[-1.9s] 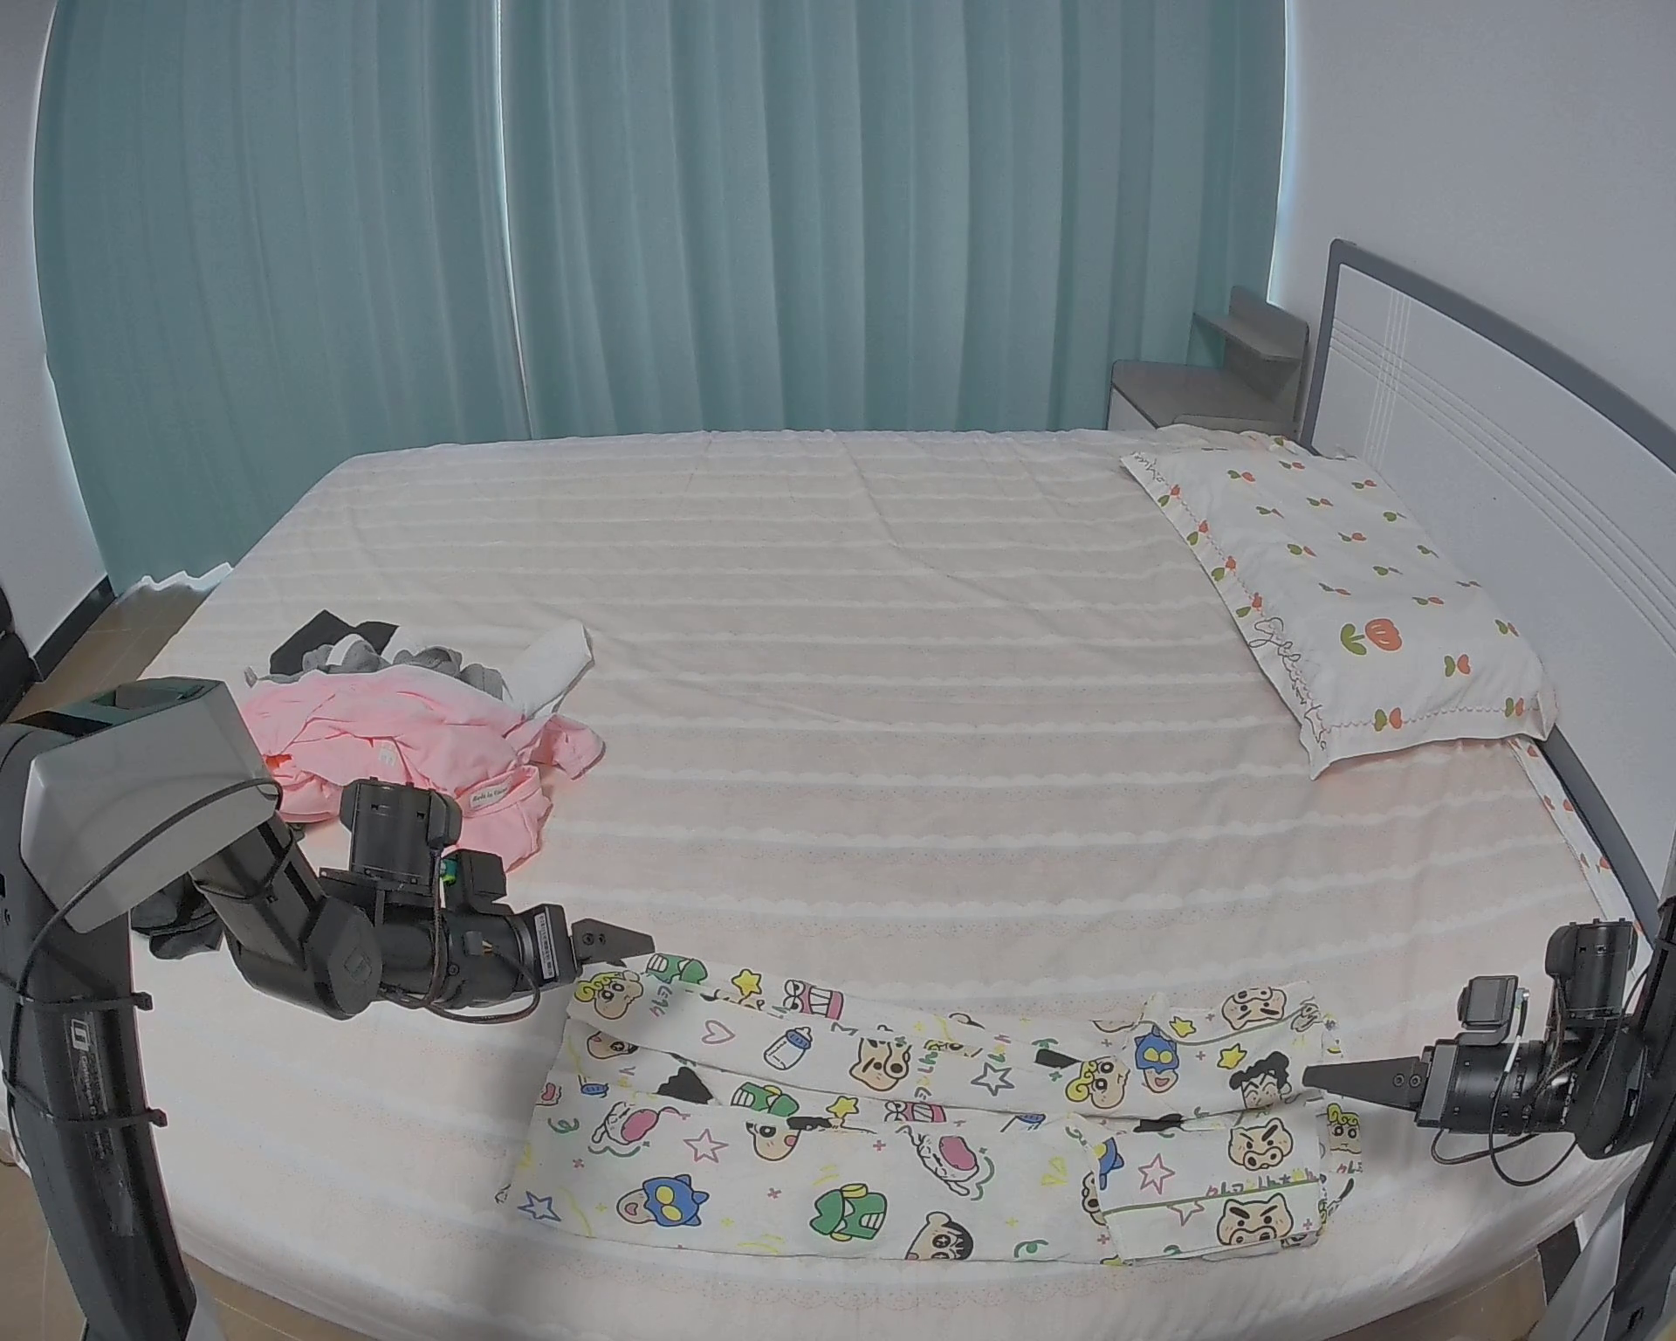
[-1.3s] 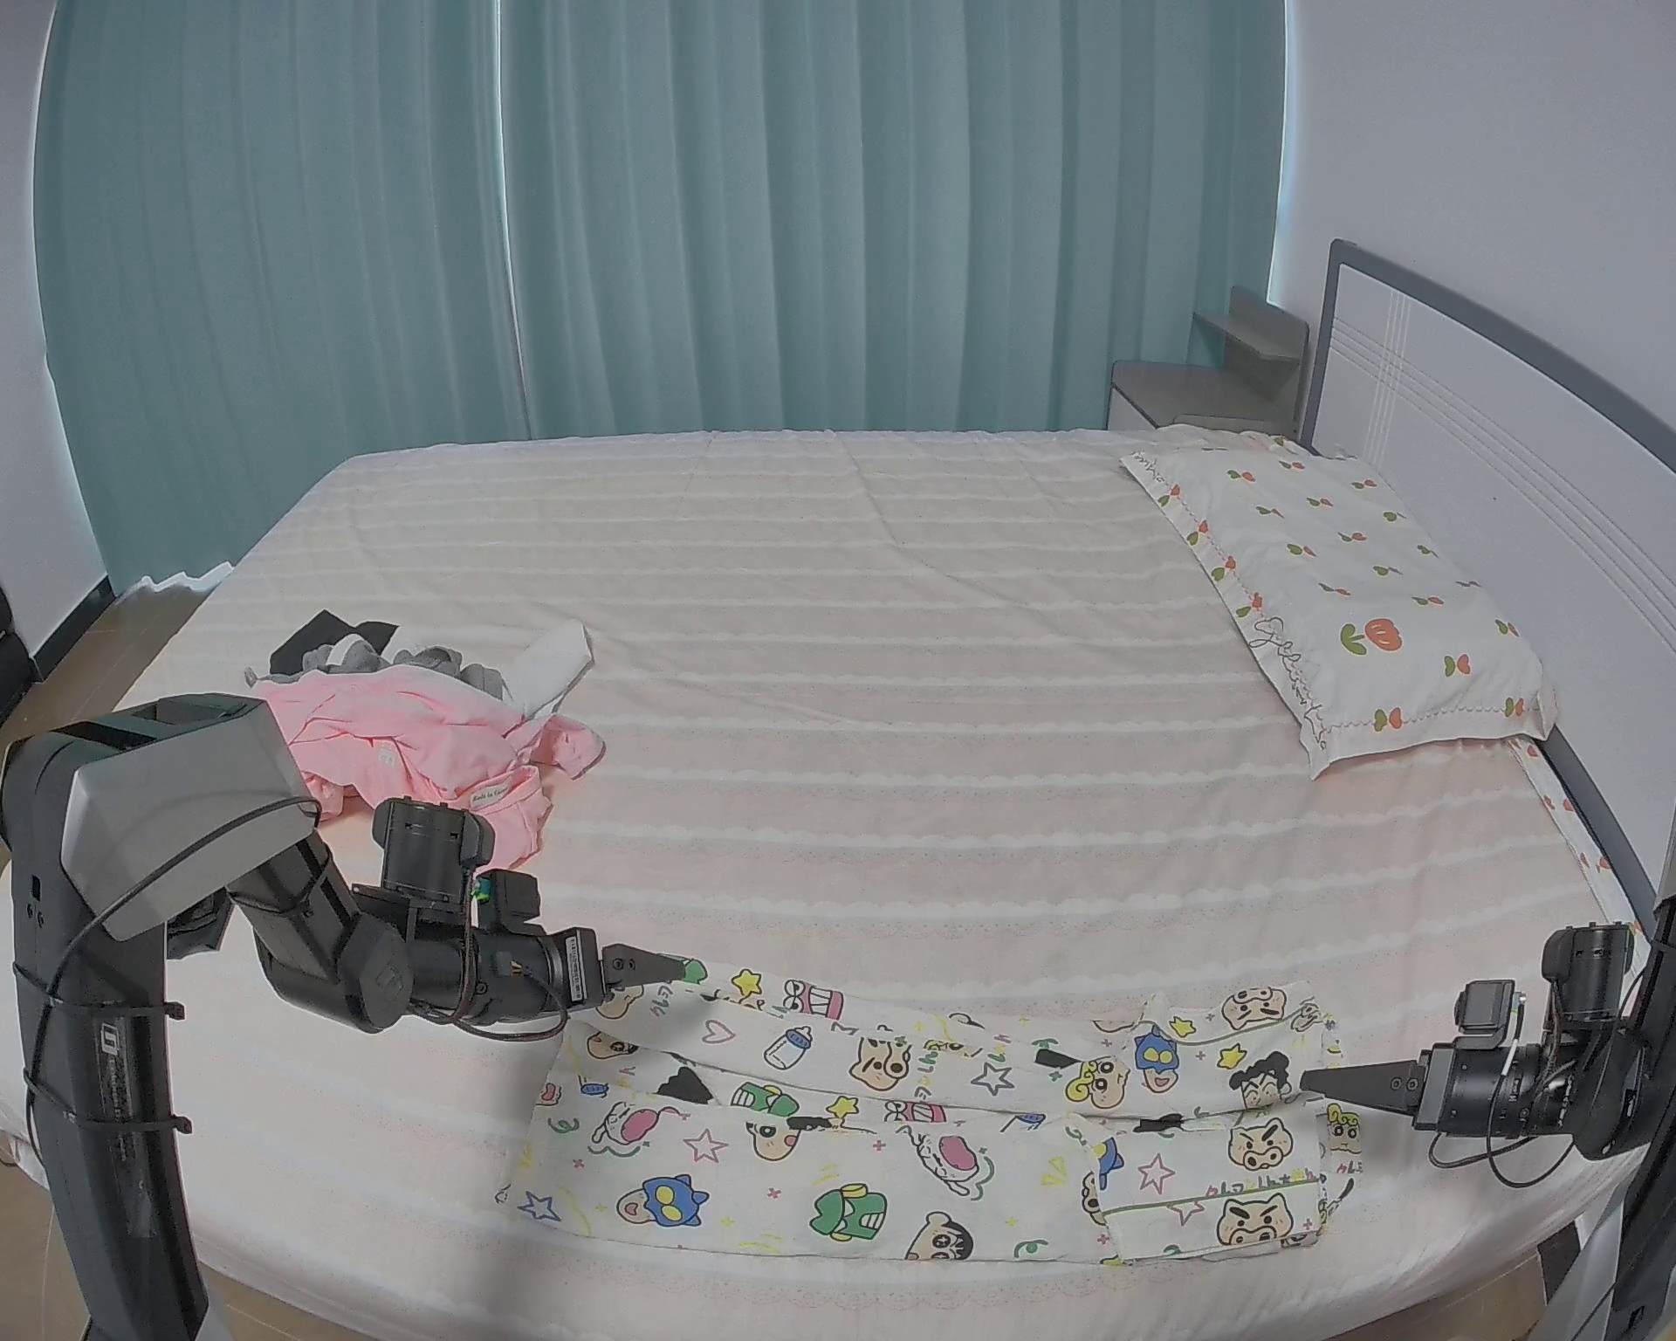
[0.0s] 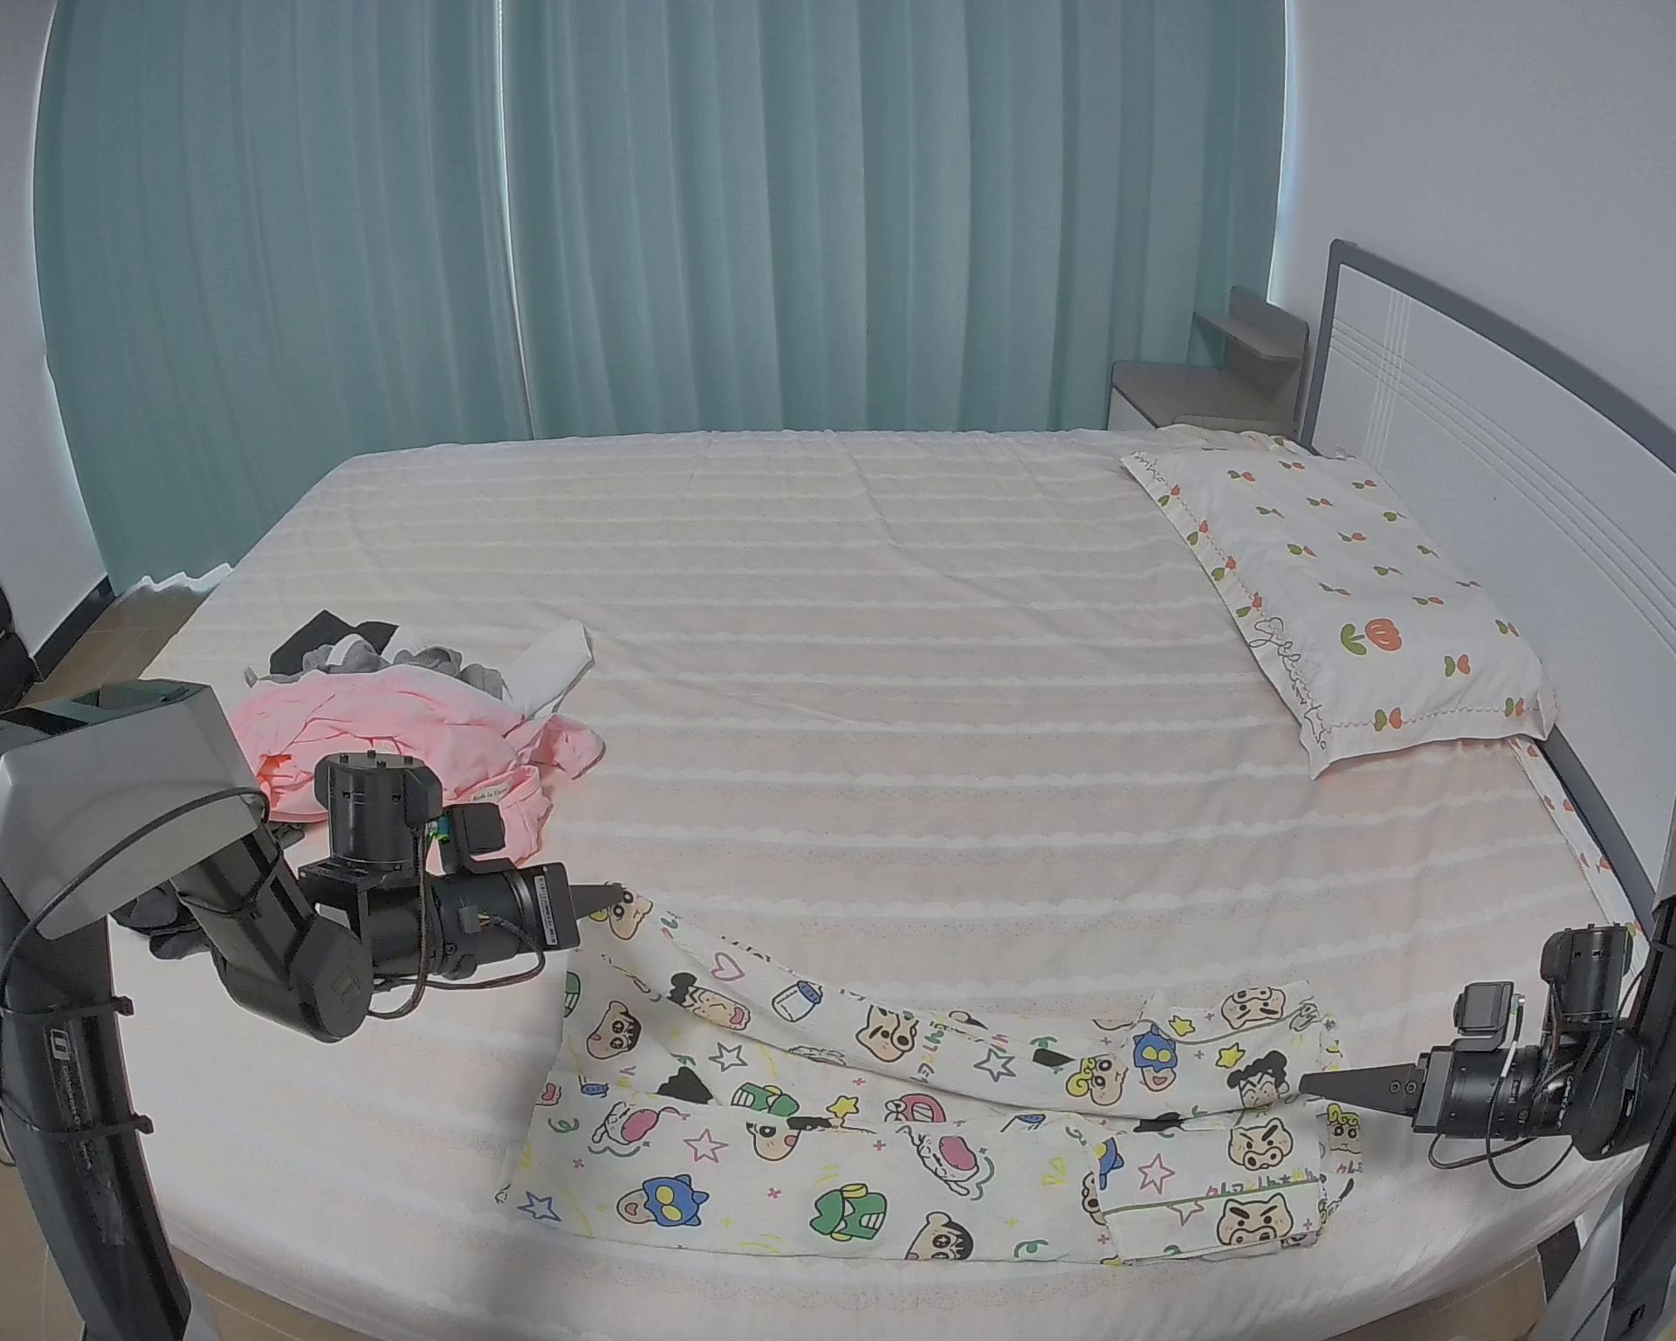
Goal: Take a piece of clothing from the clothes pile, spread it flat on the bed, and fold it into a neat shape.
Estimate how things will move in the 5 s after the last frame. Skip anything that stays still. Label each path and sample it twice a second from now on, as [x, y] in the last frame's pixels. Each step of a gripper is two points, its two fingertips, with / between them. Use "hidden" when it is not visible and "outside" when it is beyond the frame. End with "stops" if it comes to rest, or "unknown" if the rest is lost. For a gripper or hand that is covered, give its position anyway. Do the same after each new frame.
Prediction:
robot's left gripper: [615, 890]/[618, 889] [612, 859]/[616, 858] [593, 901]/[596, 901] [572, 994]/[576, 994] [553, 1064]/[559, 1065] [503, 1099]/[582, 1088] [499, 1094]/[558, 1042] stops
robot's right gripper: [1304, 1081]/[1329, 1091] [1304, 1081]/[1329, 1091] [1304, 1081]/[1329, 1091] [1305, 1081]/[1329, 1091] [1304, 1081]/[1329, 1091] [1312, 1073]/[1337, 1082] [1305, 989]/[1349, 1024] [1185, 1002]/[1252, 1028] [1191, 1070]/[1263, 1091] [1178, 999]/[1251, 1012] [1129, 919]/[1229, 925]

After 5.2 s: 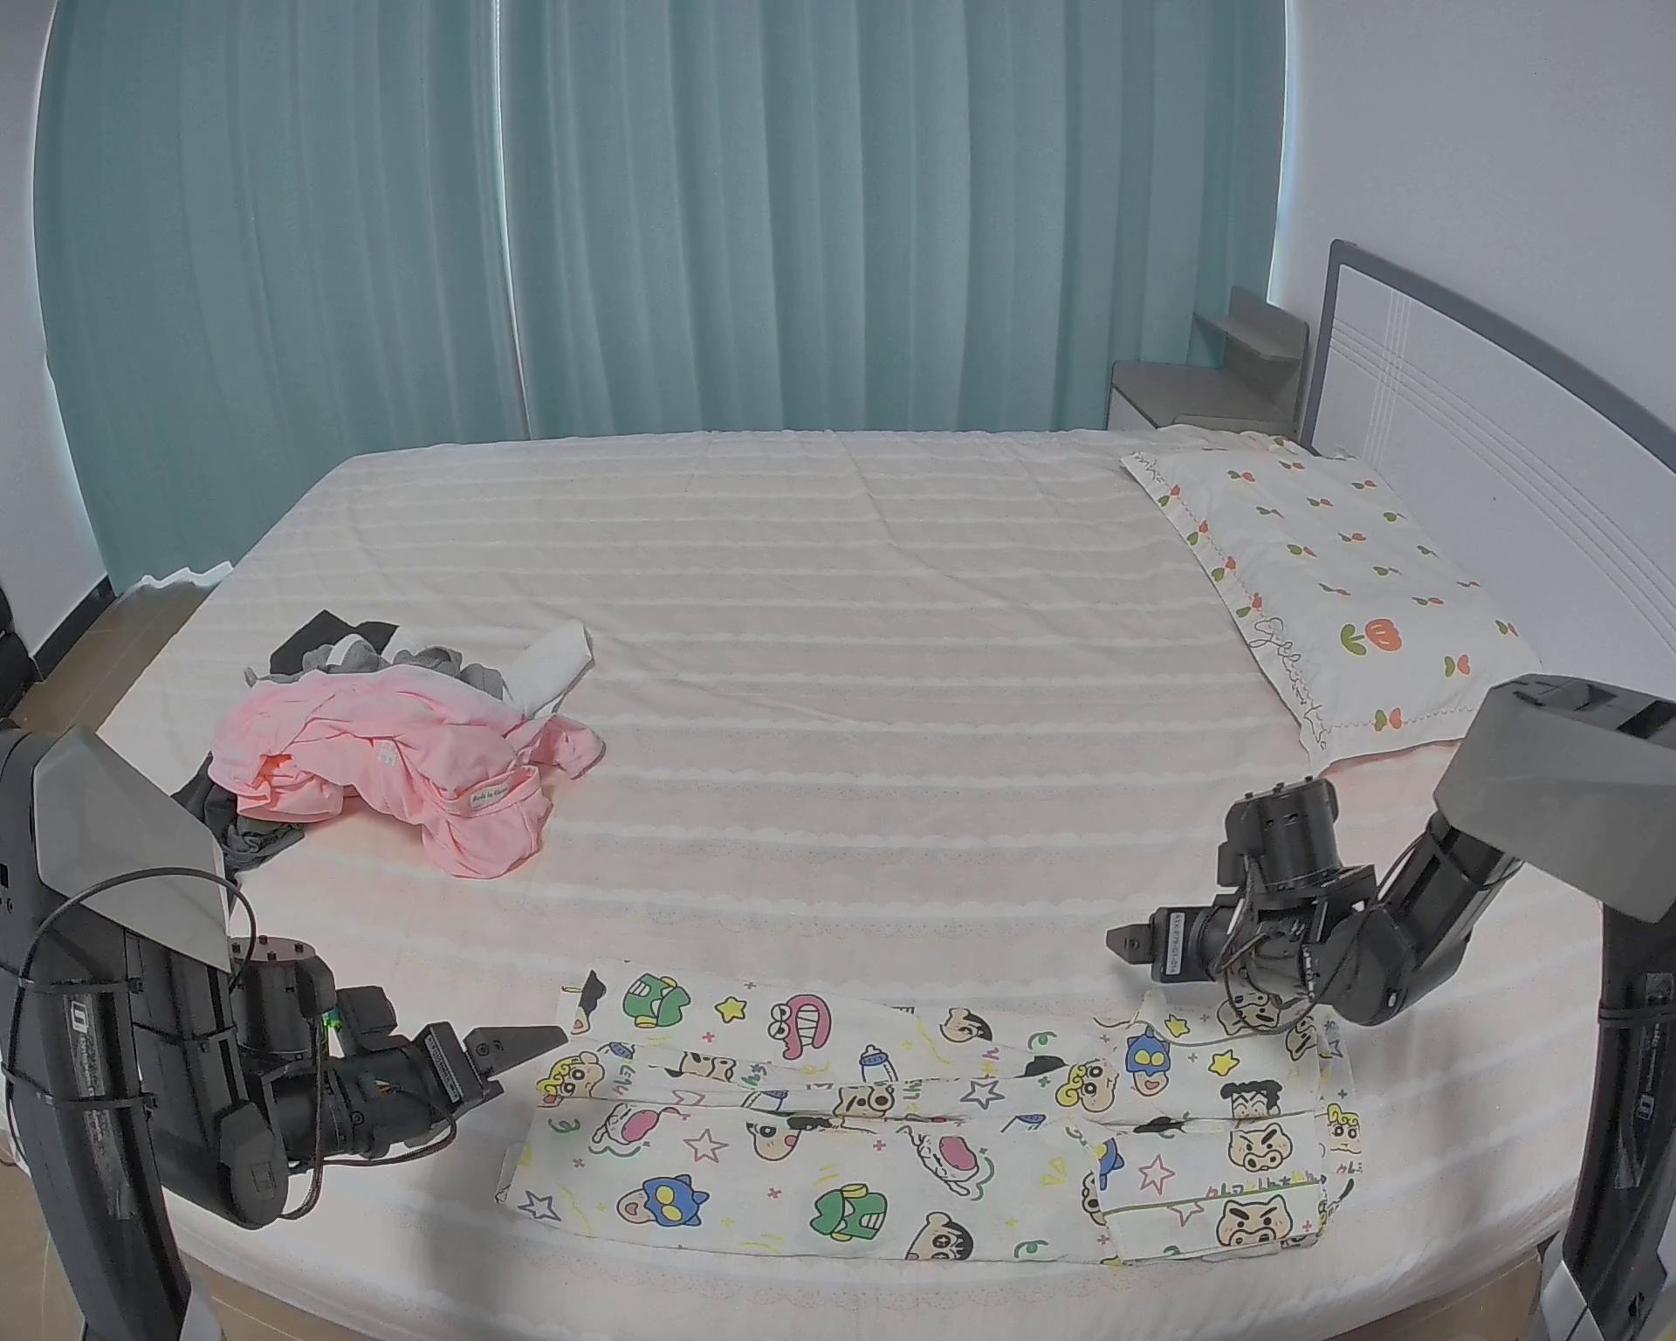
robot's left gripper: [498, 1085]/[559, 1036] [498, 1085]/[559, 1036] [498, 1085]/[559, 1036] [498, 1085]/[559, 1036] [498, 1085]/[559, 1037] [497, 1084]/[560, 1038] [498, 1087]/[561, 1041] [498, 1087]/[561, 1040] [497, 1088]/[560, 1042] [494, 1033]/[578, 996] [540, 1013]/[639, 997]
robot's right gripper: [1115, 939]/[1222, 935] [1105, 991]/[1214, 976] [1153, 994]/[1161, 993] [1143, 994]/[1149, 993] [1130, 1004]/[1136, 1003] [1120, 1003]/[1126, 1001] [1061, 1016]/[1178, 990] [1145, 1034]/[1255, 1037] [1177, 1032]/[1285, 1045] [1215, 1043]/[1294, 1085] [1216, 1065]/[1286, 1116]

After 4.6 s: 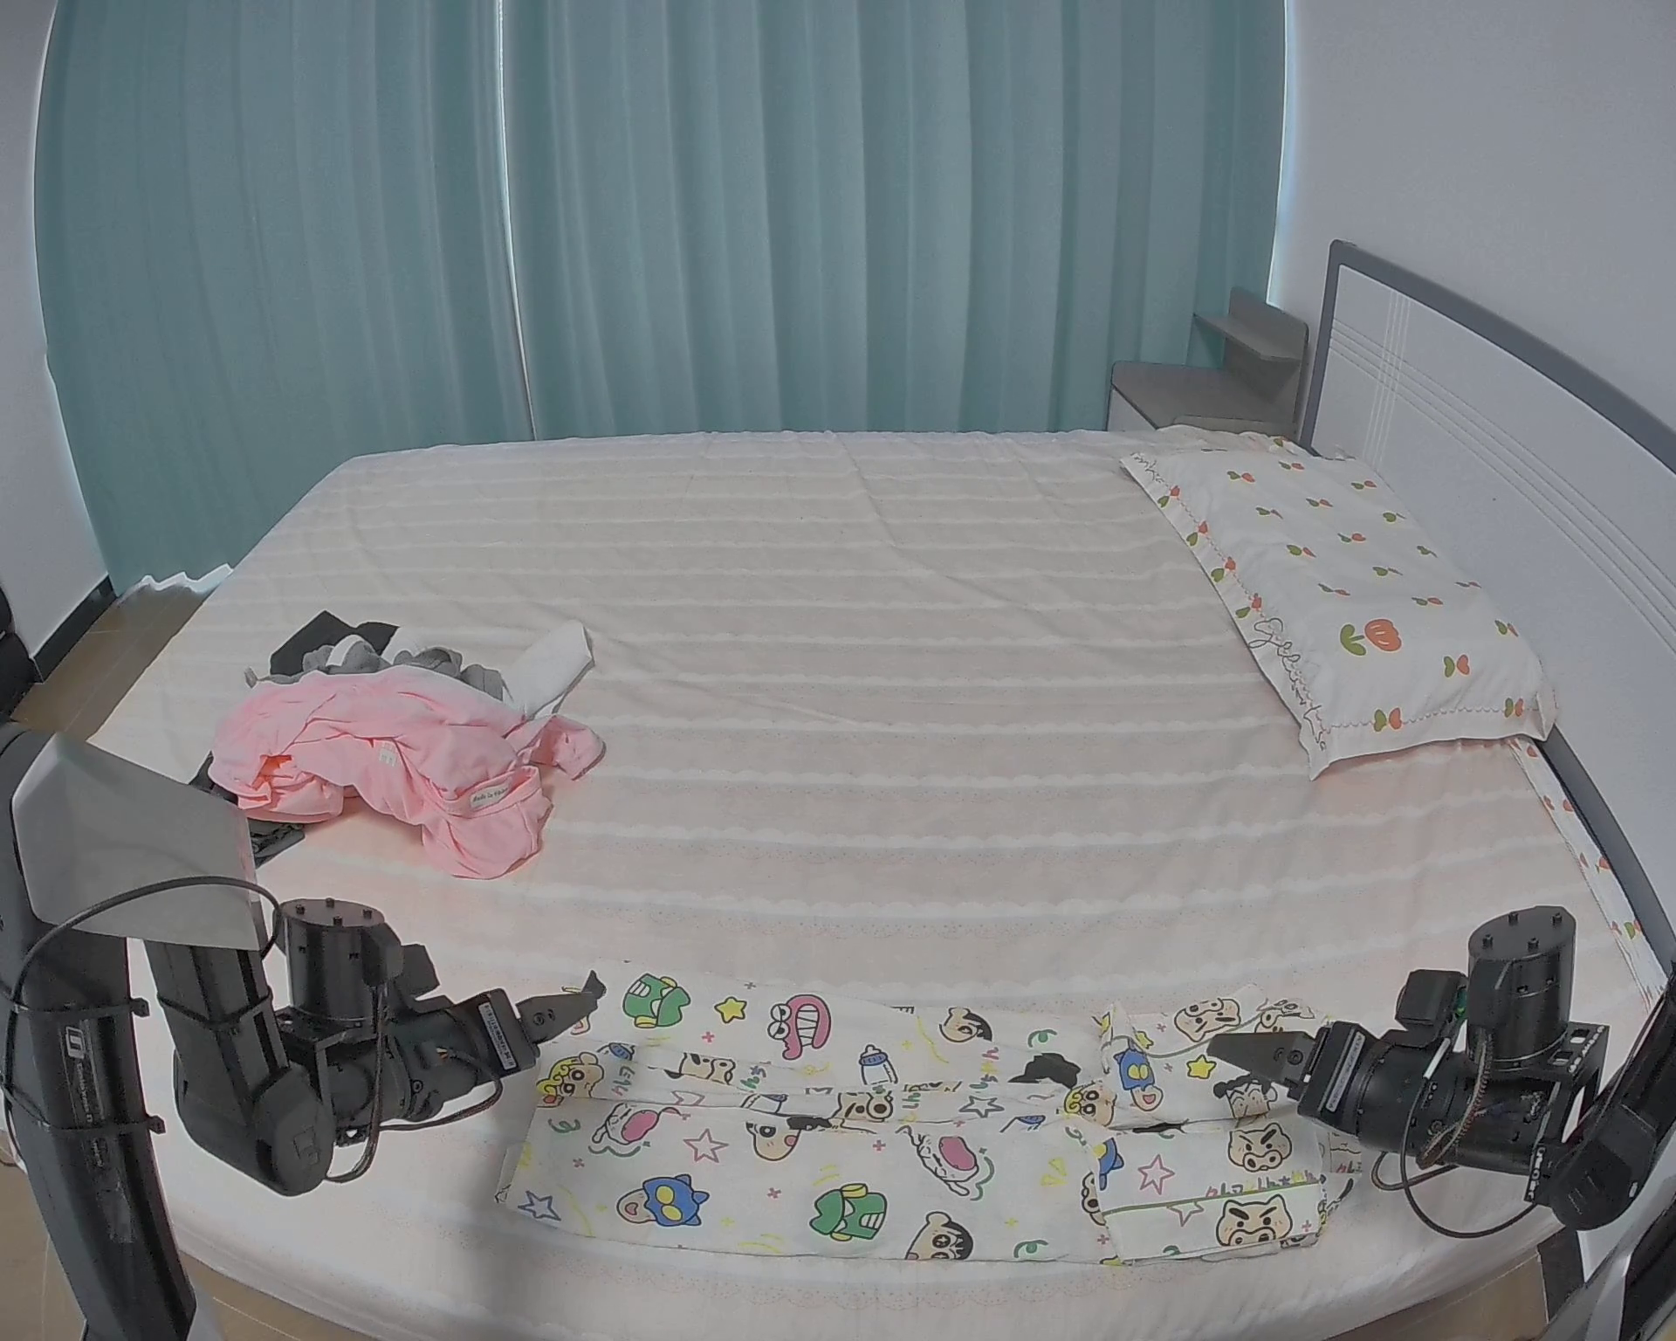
white cartoon-print shirt: [924, 1126] [924, 1126] [924, 1126] [924, 1126] [922, 1125] [919, 1124] [896, 1116] [809, 1100] [676, 1079] [537, 1050] [545, 1053]
robot's left gripper: [501, 1036]/[590, 1002] [555, 1018]/[656, 1008] [557, 1045]/[662, 1056] [555, 1072]/[662, 1096] [579, 1079]/[628, 1091] [596, 1079]/[603, 1080] [548, 1032]/[555, 1033] [469, 997]/[475, 997] [318, 952]/[324, 951] [182, 888]/[187, 886] [264, 882]/[270, 882]

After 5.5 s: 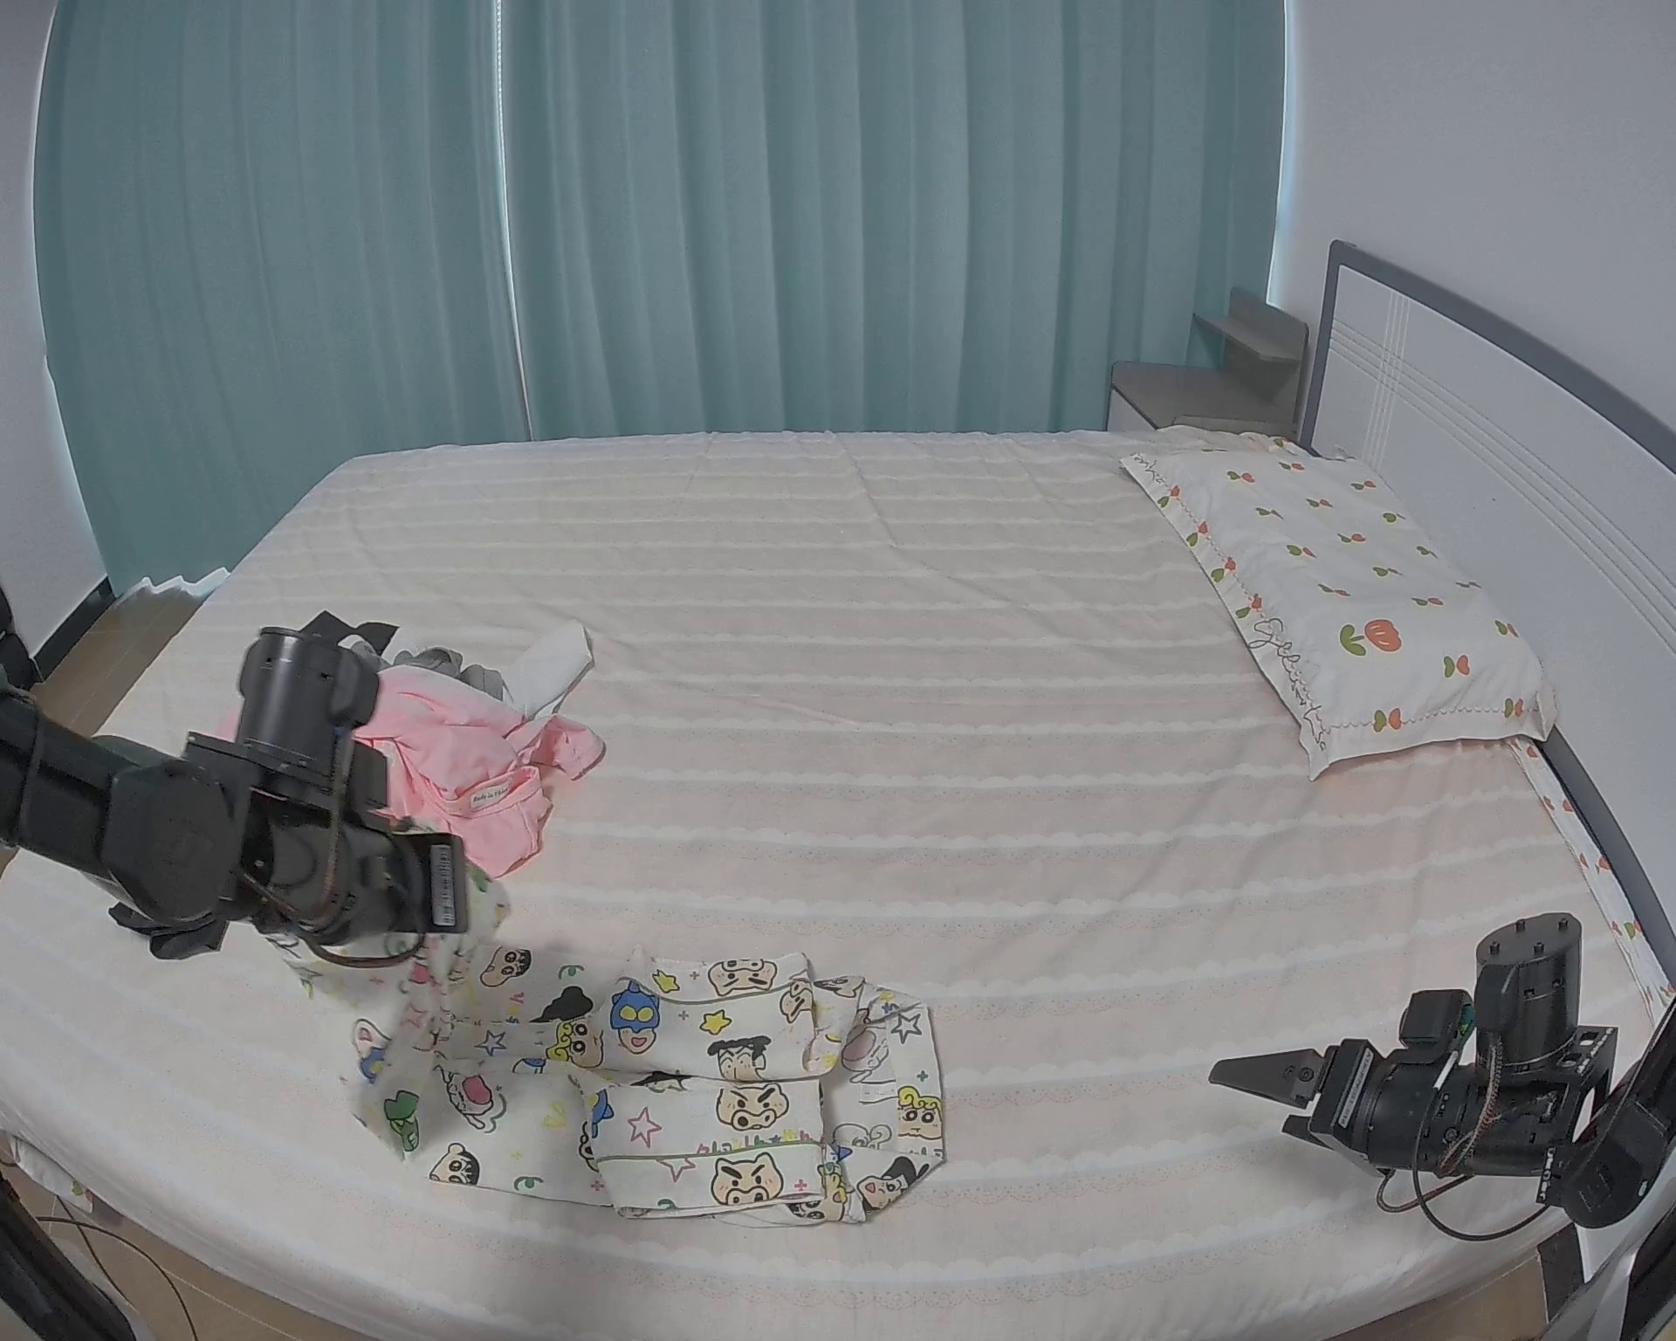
white cartoon-print shirt: [594, 1053] [644, 1067] [694, 1081] [702, 1082] [704, 1069] [706, 1048] [750, 1035] [857, 1036] [946, 1043] [949, 1049] [952, 1054]
robot's left gripper: [463, 902]/[471, 902] [691, 944]/[700, 943] [763, 954]/[774, 953] [716, 955]/[858, 928] [640, 1007]/[774, 960] [663, 1042]/[774, 983] [653, 1056]/[755, 993] [641, 1047]/[740, 980] stops
robot's right gripper: [1217, 1071]/[1288, 1122] [1215, 1076]/[1286, 1126] [1211, 1079]/[1283, 1128] [1211, 1081]/[1283, 1130] [1209, 1085]/[1283, 1134] [1212, 1077]/[1287, 1125] [1166, 1001]/[1250, 1037] [1092, 1043]/[1176, 1064] [1058, 1090]/[1146, 1104] [1069, 1091]/[1146, 1101] [1124, 1114]/[1129, 1114]

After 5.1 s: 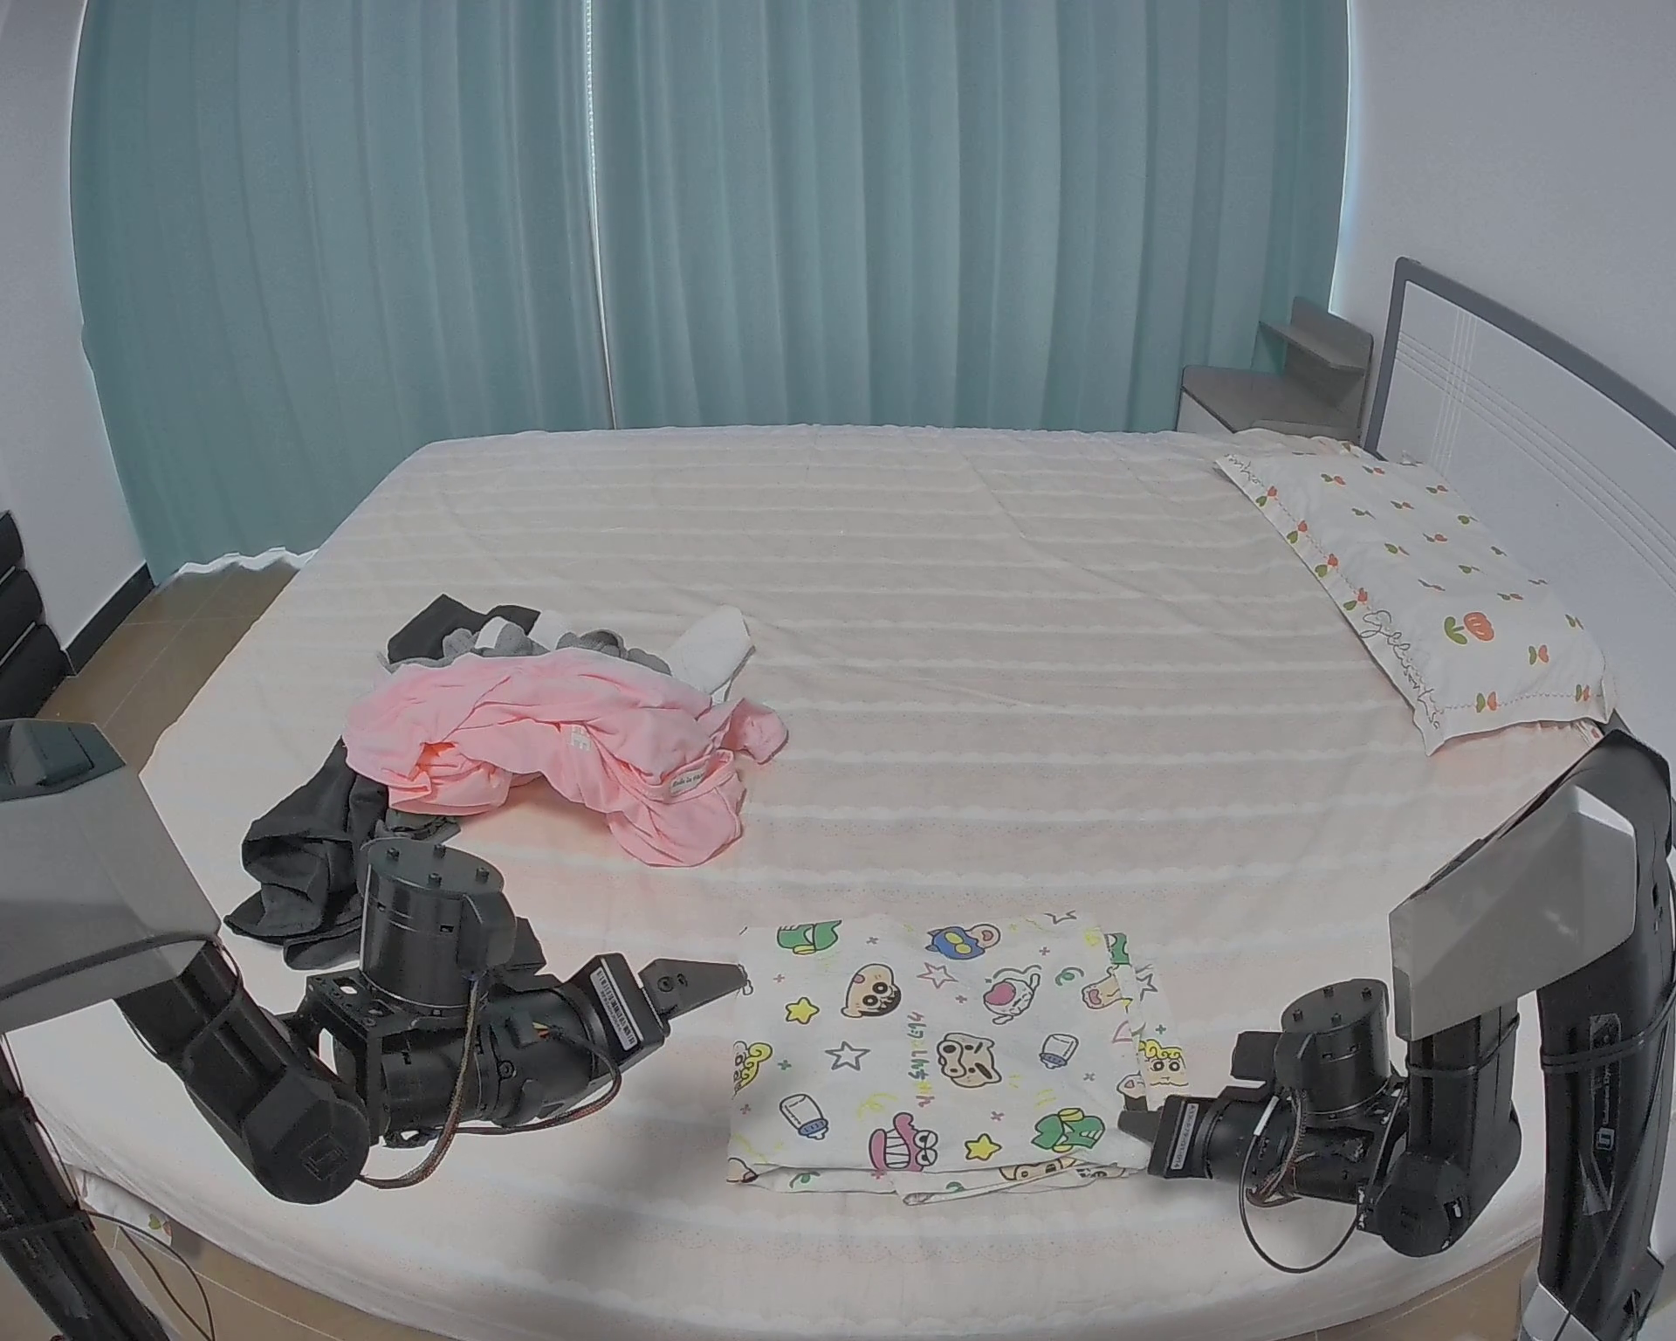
robot's left gripper: [640, 1049]/[736, 980] [639, 1052]/[735, 983] [647, 1062]/[741, 991] [664, 1060]/[750, 986] [659, 1075]/[743, 1001] [657, 1075]/[741, 1001] [658, 1080]/[743, 1007] [659, 1080]/[743, 1007] [645, 1026]/[736, 953] [699, 1001]/[811, 974] [725, 1023]/[834, 1010]
robot's right gripper: [1128, 1117]/[1132, 1118] [1144, 1122]/[1149, 1122] [1125, 1048]/[1217, 1055] [1061, 896]/[1150, 921] [1043, 928]/[1129, 948] [1087, 946]/[1092, 947] [1113, 938]/[1117, 939] [1118, 931]/[1132, 935] [1113, 943]/[1201, 967] [1112, 999]/[1202, 1020] [1081, 1026]/[1173, 1038]

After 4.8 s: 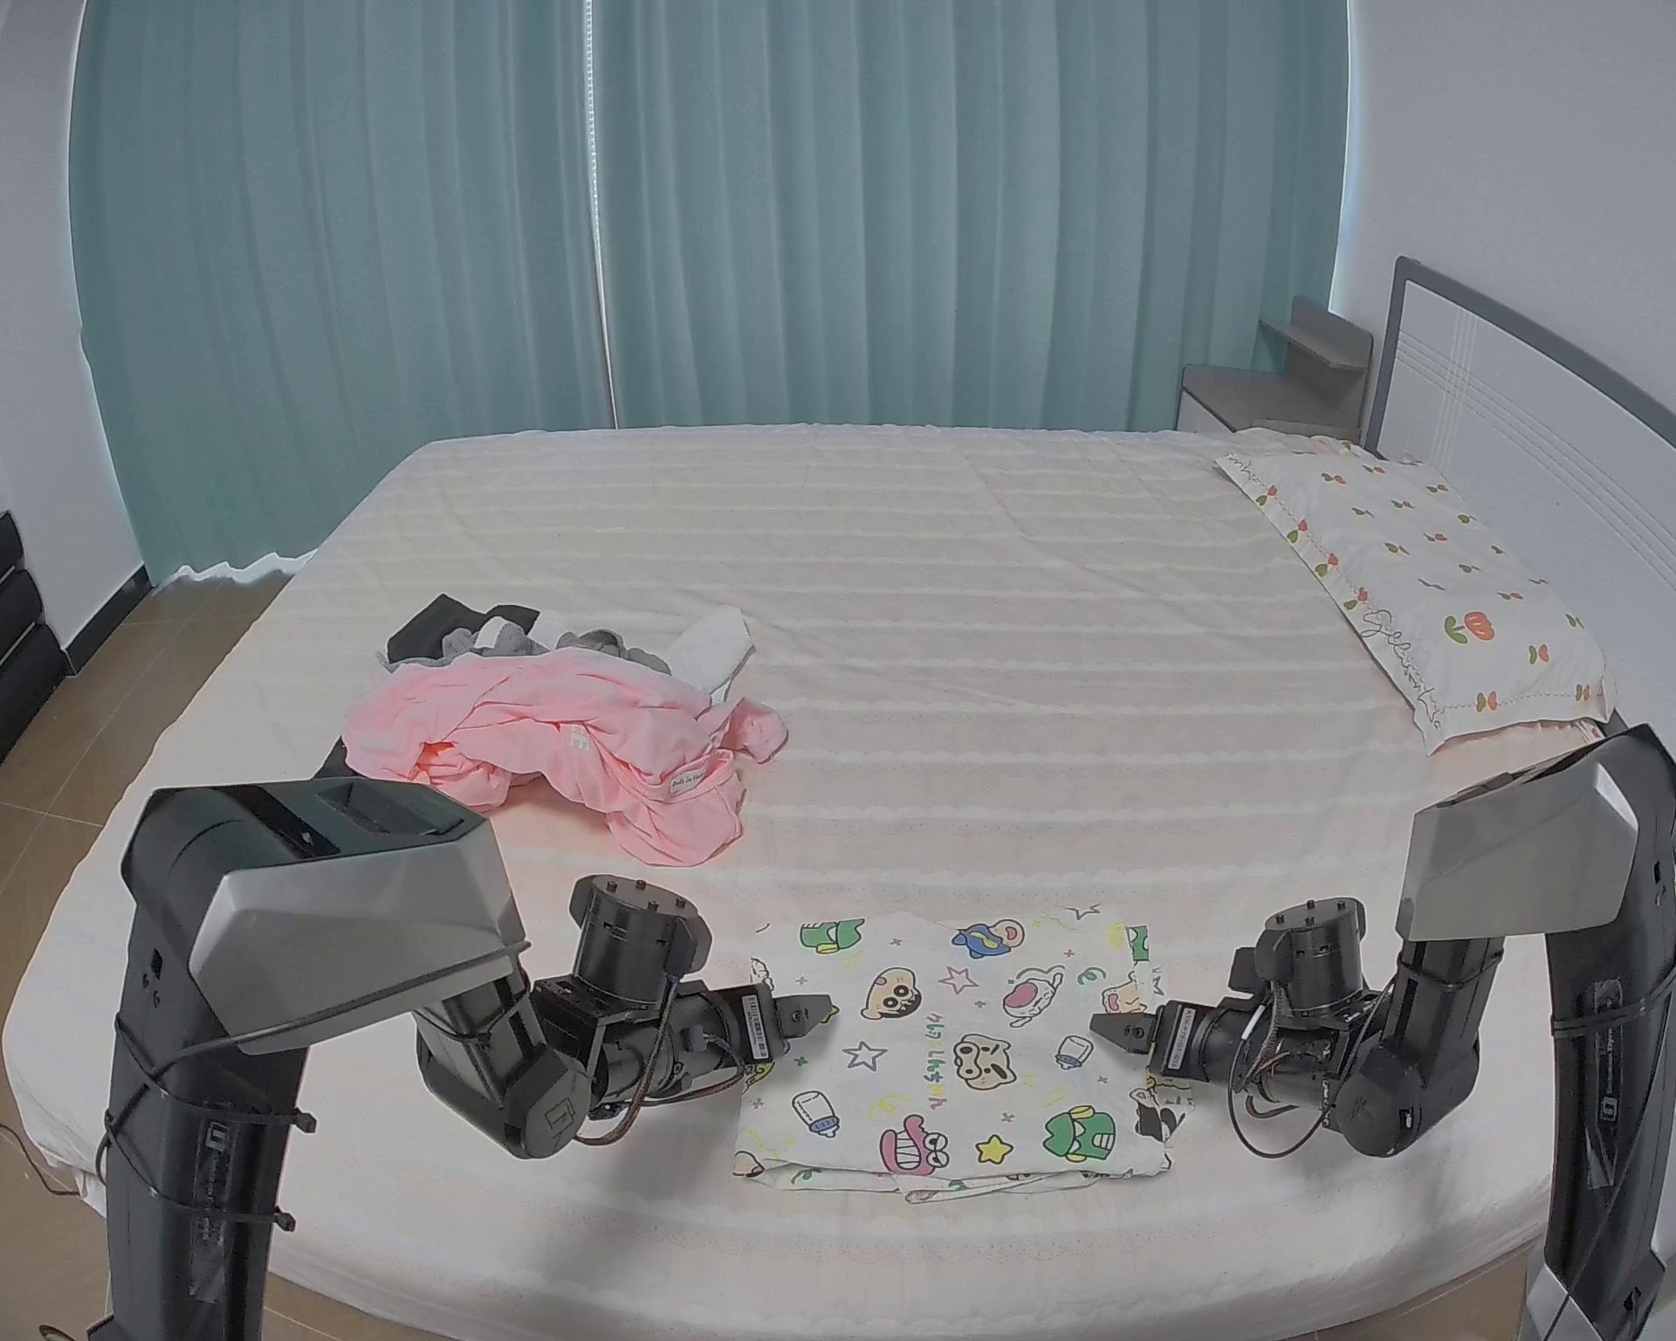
white cartoon-print shirt: [956, 1053] [956, 1053] [959, 1053] [961, 1056] [964, 1040] [969, 1029] [977, 1032] [985, 1035] [993, 1037] [987, 1050] [982, 1061]
robot's left gripper: [711, 1019]/[821, 1005] [742, 1023]/[851, 1010] [810, 1024]/[818, 1023] [813, 1020]/[819, 1019] [821, 999]/[828, 997] [832, 984]/[839, 982] [842, 978]/[848, 976] [851, 986]/[858, 983] [851, 991]/[858, 989] [834, 1010]/[841, 1009] [787, 1029]/[873, 1004]
robot's right gripper: [1094, 1020]/[1186, 1034] [1054, 1030]/[1148, 1039] [1078, 1026]/[1085, 1026] [1087, 1020]/[1094, 1021] [1093, 1010]/[1099, 1011] [1096, 992]/[1103, 993] [1108, 990]/[1114, 992] [1117, 996]/[1124, 997] [1119, 1000]/[1126, 1002] [1116, 999]/[1123, 1001] [1083, 1010]/[1164, 1024]

